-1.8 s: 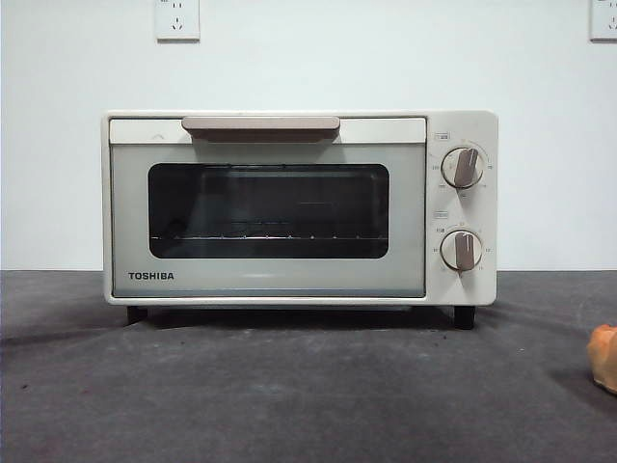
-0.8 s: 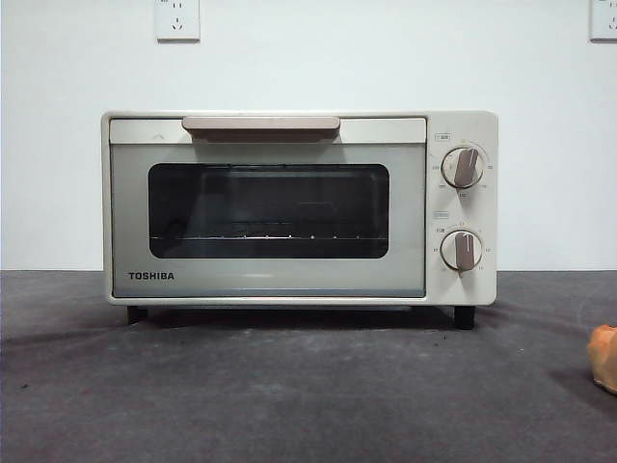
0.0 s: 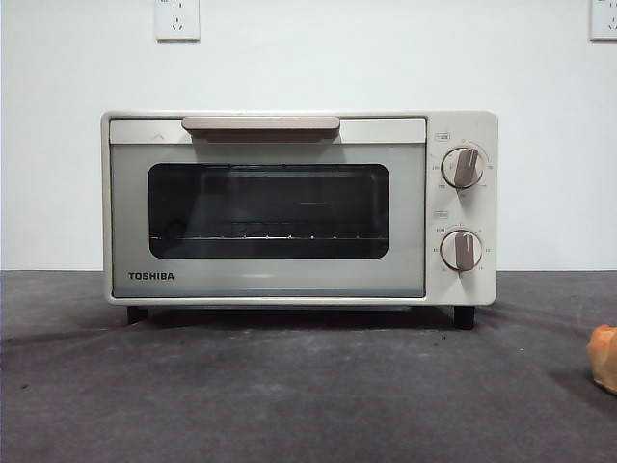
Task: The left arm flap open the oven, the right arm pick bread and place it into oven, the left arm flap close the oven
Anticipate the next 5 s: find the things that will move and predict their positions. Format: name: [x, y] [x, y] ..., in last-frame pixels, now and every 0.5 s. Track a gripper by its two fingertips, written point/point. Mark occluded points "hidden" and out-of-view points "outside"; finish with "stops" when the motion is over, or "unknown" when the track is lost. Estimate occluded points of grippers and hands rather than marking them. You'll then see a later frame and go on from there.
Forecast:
golden bread roll: [604, 359] [604, 359] [604, 359] [604, 359] [603, 361] [611, 304] hidden hidden hidden hidden hidden
left gripper: outside outside outside outside outside outside outside [198, 44]/[207, 32] [233, 91]/[240, 85] [243, 118]/[250, 113] [243, 122]/[251, 116]
right gripper: outside outside [583, 190]/[615, 186] [584, 324]/[615, 320] [605, 379]/[615, 367] [615, 307]/[615, 297] outside outside outside outside outside

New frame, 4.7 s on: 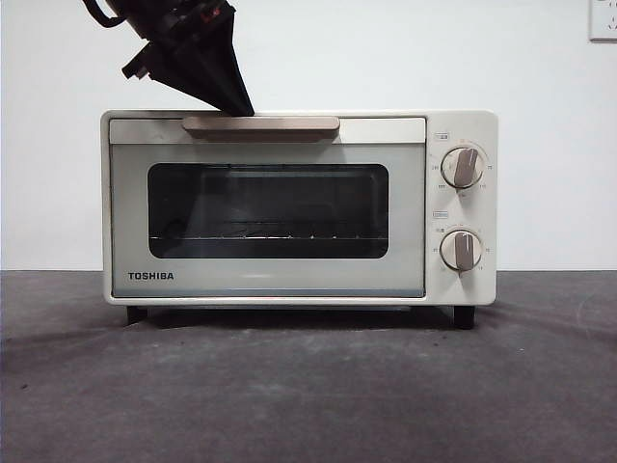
golden bread roll: hidden hidden hidden hidden hidden hidden [495, 29] [394, 134] [341, 192] [336, 202] [331, 207]
oven door with glass window: [268, 207] [266, 207] [261, 217] [255, 241] [254, 282] [255, 319] stops
left gripper: [245, 120]/[253, 114] [242, 122]/[251, 117] [237, 165]/[246, 159] [212, 238]/[222, 232] [200, 279]/[211, 271] [186, 258]/[196, 250] outside outside outside outside outside
right gripper: outside outside outside outside outside outside outside [328, 155]/[374, 166] [322, 168]/[363, 183] [325, 177]/[360, 194] [311, 180]/[360, 206]

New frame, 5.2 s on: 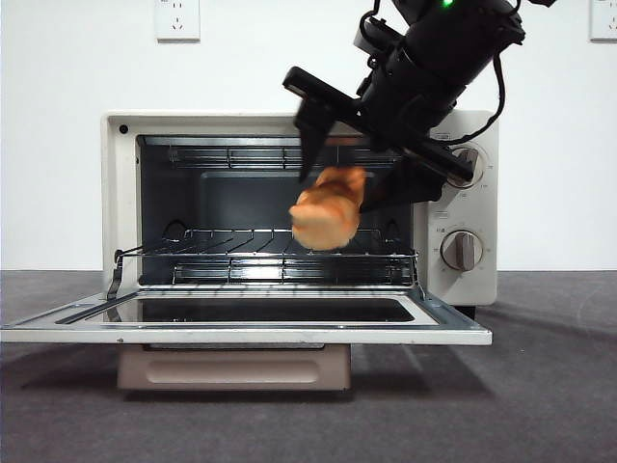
golden bread roll: [329, 209] [330, 222] [330, 222] [330, 222] [330, 222] [330, 222] [330, 222] [330, 219] [330, 209] [329, 207] [328, 213]
oven door with glass window: [255, 319] [255, 319] [255, 319] [255, 319] [255, 319] [255, 319] [255, 319] [255, 307] [255, 252] [265, 206] [268, 207]
left gripper: outside outside outside [137, 31]/[148, 23] [103, 122]/[112, 116] [49, 231]/[58, 225] outside [11, 352]/[16, 346] [62, 283]/[69, 276] [123, 157]/[125, 153] [126, 85]/[128, 81]
right gripper: [302, 181]/[360, 211] [296, 167]/[372, 203] [303, 92]/[390, 143] outside outside outside outside outside outside outside outside

